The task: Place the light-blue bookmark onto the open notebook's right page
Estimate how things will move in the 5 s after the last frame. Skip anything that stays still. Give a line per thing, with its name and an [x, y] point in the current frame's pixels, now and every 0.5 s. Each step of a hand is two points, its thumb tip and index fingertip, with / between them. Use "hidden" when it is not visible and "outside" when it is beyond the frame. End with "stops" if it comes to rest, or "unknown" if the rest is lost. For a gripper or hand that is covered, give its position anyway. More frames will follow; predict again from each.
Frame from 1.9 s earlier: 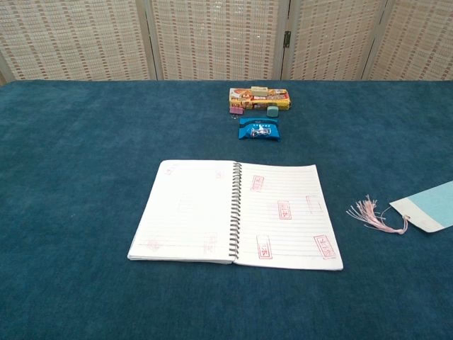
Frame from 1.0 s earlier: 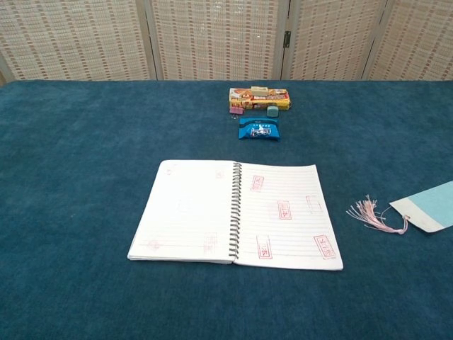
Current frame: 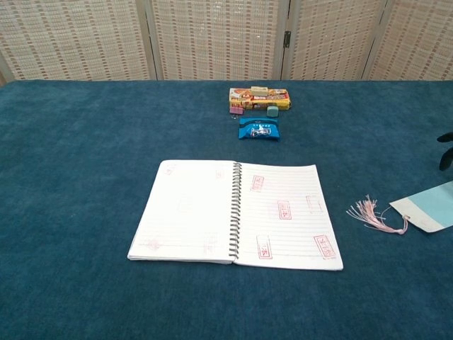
light-blue bookmark with pink tassel: [432, 206] [432, 206] [432, 205] [432, 205] [429, 202] [420, 184] [349, 154] [301, 197] [304, 222] [295, 224] [279, 220]
five-fingered robot hand: [452, 194]/[442, 169] [452, 206]/[423, 179] [452, 213]/[420, 185] [452, 215]/[423, 187] [451, 213]/[423, 184] [441, 198]/[409, 164] [369, 167]/[328, 132] [329, 204]/[277, 167] [333, 229]/[277, 204] [320, 223]/[267, 209] [302, 217]/[253, 206]

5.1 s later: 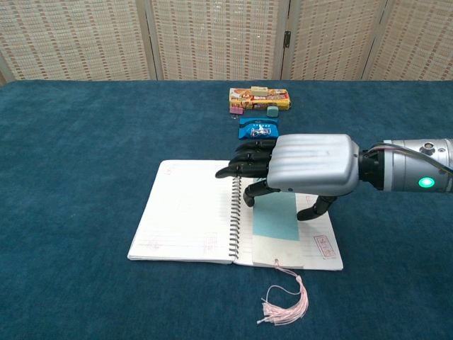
five-fingered robot hand: [298, 216]/[250, 205] [294, 216]/[247, 203] [294, 216]/[248, 203] [294, 215]/[247, 203] [297, 215]/[243, 199] [299, 207]/[229, 174] [322, 167]/[273, 115] [324, 160]/[297, 134] [306, 161]/[286, 147] [301, 171]/[280, 154] [296, 178]/[274, 160]

